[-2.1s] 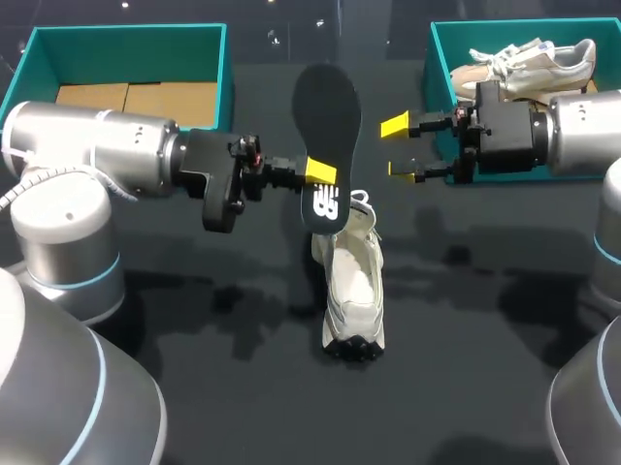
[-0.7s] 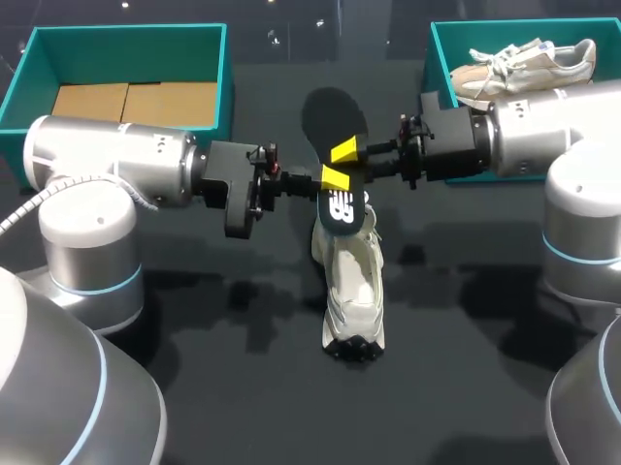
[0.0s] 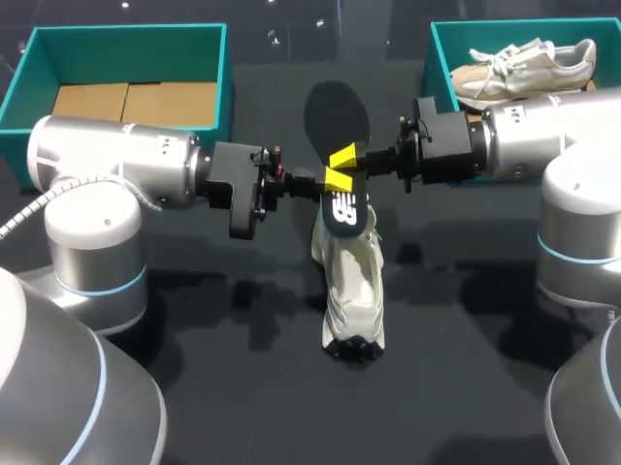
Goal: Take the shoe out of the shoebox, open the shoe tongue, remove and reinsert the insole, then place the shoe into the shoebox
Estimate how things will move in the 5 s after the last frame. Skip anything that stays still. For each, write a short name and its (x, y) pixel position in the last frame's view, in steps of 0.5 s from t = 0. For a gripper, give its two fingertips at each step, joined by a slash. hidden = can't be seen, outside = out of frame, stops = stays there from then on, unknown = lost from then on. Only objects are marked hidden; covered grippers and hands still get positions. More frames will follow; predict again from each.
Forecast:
black insole: (341, 158) (343, 166) (345, 171) stops
robot's left gripper: (351, 188)/(350, 190) (343, 179)/(339, 193) (307, 158)/(291, 189) (293, 145)/(276, 179) (286, 100)/(255, 137) (308, 78)/(264, 108) (339, 70)/(285, 91) (375, 79)/(315, 91) (395, 89)/(332, 90) (384, 93)/(320, 94) (356, 98)/(292, 110)
robot's right gripper: (329, 164)/(330, 166) (333, 170)/(333, 172) (334, 181)/(335, 183) stops

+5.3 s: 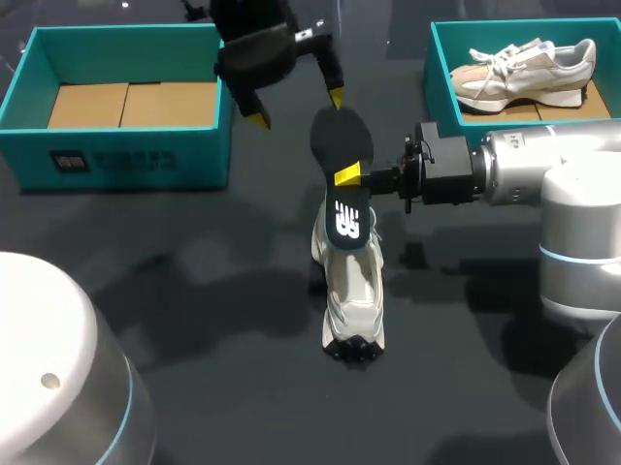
black insole: (345, 174) (345, 174) (345, 174) (345, 174) (345, 175) (341, 178) (336, 180) (330, 181) (327, 180) stops
robot's left gripper: (334, 106)/(273, 125) (301, 109)/(249, 136) (284, 114)/(246, 149) (273, 118)/(252, 158) (274, 131)/(261, 174) (304, 144)/(294, 186) (323, 155)/(319, 180) (331, 159)/(328, 178) (337, 162)/(335, 176) (339, 167)/(337, 177) (338, 170)/(337, 173)
robot's right gripper: (334, 181)/(334, 183) (334, 181)/(334, 183) (334, 181)/(334, 183) (334, 181)/(334, 183) (334, 180)/(334, 183) (331, 180)/(331, 183) (326, 185)/(326, 187) (320, 186)/(320, 188) (317, 184)/(317, 186) stops

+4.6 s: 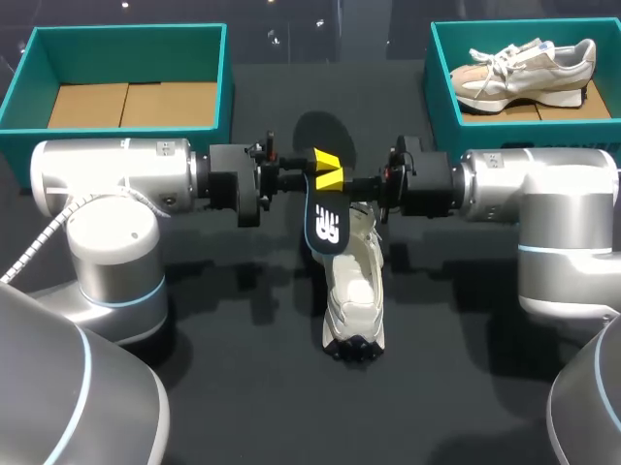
black insole: (325, 181) (324, 183) (316, 186) (292, 192) (291, 201) (278, 220) (275, 235) (273, 235) (266, 243) (267, 269) (280, 287)
robot's left gripper: (339, 167)/(337, 176) (338, 170)/(337, 173) (331, 172)/(331, 175) (309, 178)/(308, 180) (308, 186)/(307, 188) (297, 205)/(296, 208) (298, 223)/(297, 227) (297, 223)/(297, 227) (294, 235)/(294, 239) (291, 270)/(291, 274) (305, 289)/(304, 293)
robot's right gripper: (315, 184)/(315, 186) (314, 186)/(314, 188) (333, 172)/(333, 195) (374, 171)/(368, 203) (387, 196)/(381, 212) (409, 219)/(406, 210) (408, 253)/(415, 230) (407, 254)/(415, 230) (408, 274)/(419, 238) (410, 317)/(419, 266) (404, 322)/(414, 271)

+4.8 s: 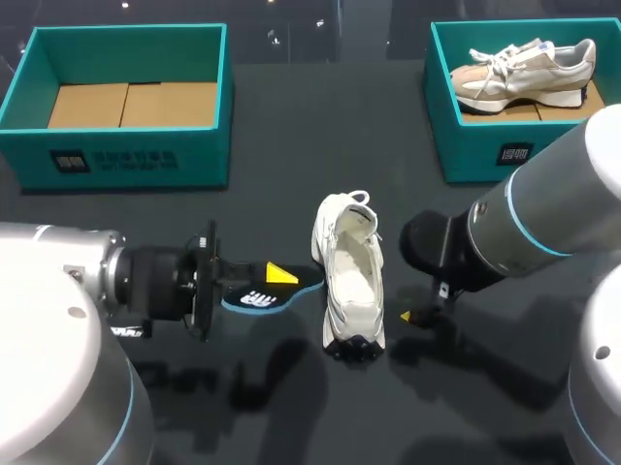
black insole: (273, 286) (291, 288) (310, 290) (323, 291) (327, 293) (331, 296) (339, 300) (350, 301) stops
robot's left gripper: (297, 285)/(297, 290) (312, 286)/(311, 290) (328, 289)/(328, 293) (345, 287)/(344, 291) (347, 292)/(346, 295) (349, 293)/(348, 296) (360, 300)/(359, 303) (370, 299)/(369, 302) (367, 301)/(366, 305) stops
robot's right gripper: (407, 318)/(417, 267) (402, 324)/(412, 273) (399, 320)/(408, 270) (394, 325)/(399, 275) stops

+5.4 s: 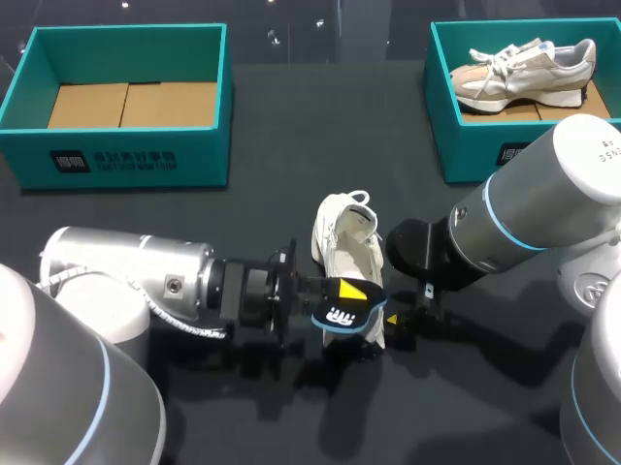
black insole: (349, 302) (350, 297) (352, 292) (353, 284) (354, 278) (352, 274) stops
robot's left gripper: (365, 302)/(365, 306) (365, 299)/(365, 302) (366, 293)/(365, 297) (368, 285)/(368, 288) (367, 280)/(367, 284) (365, 278)/(365, 282) (358, 276)/(358, 279) (357, 275)/(357, 278) (358, 274)/(358, 277) (360, 274)/(360, 278) (362, 270)/(362, 281)

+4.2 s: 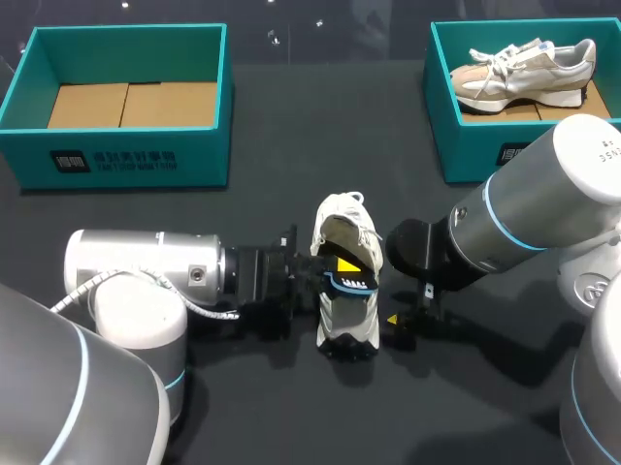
robot's left gripper: (359, 274)/(358, 277) (361, 274)/(361, 278) (364, 269)/(363, 283) (364, 272)/(363, 286) (364, 277)/(363, 290) (362, 285)/(362, 288) (357, 278)/(357, 281) (358, 271)/(358, 274) (362, 269)/(362, 279) (363, 274)/(362, 286) (361, 282)/(360, 286)

